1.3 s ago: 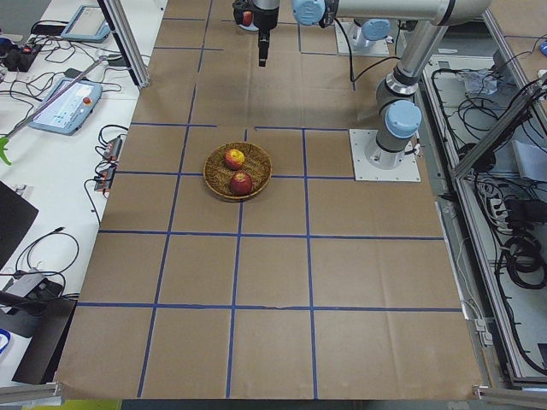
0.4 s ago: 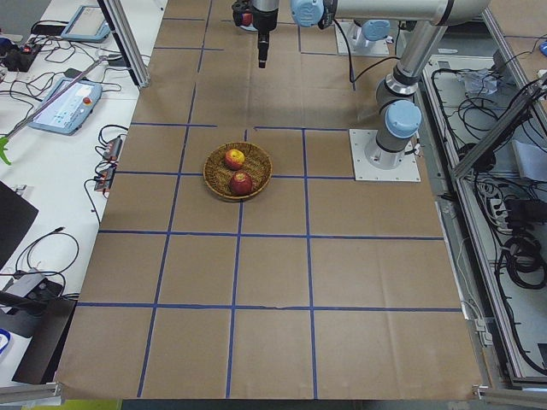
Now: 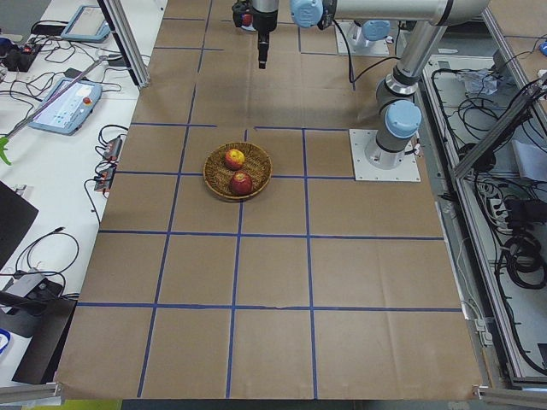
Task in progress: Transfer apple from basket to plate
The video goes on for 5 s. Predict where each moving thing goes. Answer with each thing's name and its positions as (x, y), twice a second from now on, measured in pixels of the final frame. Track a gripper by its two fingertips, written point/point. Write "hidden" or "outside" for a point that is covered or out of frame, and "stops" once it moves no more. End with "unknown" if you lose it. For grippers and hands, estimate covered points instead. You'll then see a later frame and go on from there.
red-yellow apple: (234, 159) (234, 159) (234, 159) (234, 159) (234, 159) (234, 159) (234, 159) (234, 158) (235, 126) (238, 94) (247, 76)
robot's left gripper: (262, 69)/(263, 53) (265, 72)/(266, 56) (260, 84)/(263, 67) (240, 118)/(246, 101) (226, 157)/(236, 139) (223, 162)/(235, 145) (227, 167)/(238, 150) (231, 169)/(240, 156) (228, 152)/(234, 142) (238, 99)/(239, 90) (246, 84)/(246, 76)

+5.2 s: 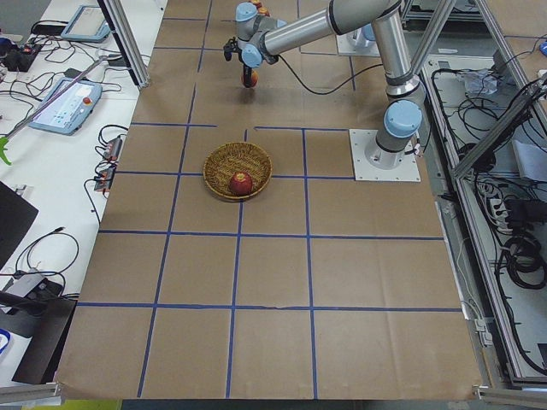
robot's left gripper: (248, 88)/(249, 80) (250, 90)/(250, 82) (250, 90)/(251, 82) (251, 89)/(251, 80) (250, 87)/(251, 75) (247, 70)/(248, 56) (266, 56)/(270, 40) (273, 46)/(278, 29) (279, 54)/(283, 38) (281, 60)/(284, 43) (281, 61)/(285, 44)
robot's right gripper: outside outside outside outside outside outside outside (254, 12)/(255, 1) (247, 42)/(249, 30) (245, 67)/(248, 55) (248, 78)/(251, 65)

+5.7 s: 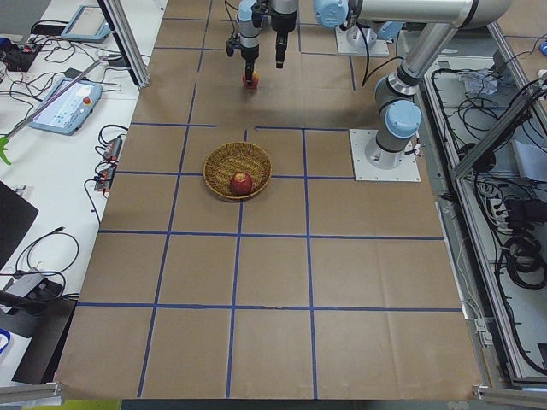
red-yellow apple: (250, 79) (248, 69) (245, 59) hidden hidden hidden hidden hidden hidden hidden hidden
robot's left gripper: (280, 69)/(282, 52) (280, 70)/(282, 53) (276, 69)/(278, 51) (270, 67)/(272, 49) (266, 64)/(269, 46) (261, 63)/(264, 45) (262, 63)/(266, 45) stops
robot's right gripper: (250, 84)/(252, 72) (248, 84)/(249, 76) (243, 70)/(245, 63) (245, 28)/(245, 21) outside outside (254, 1)/outside (254, 4)/outside (254, 4)/outside outside outside

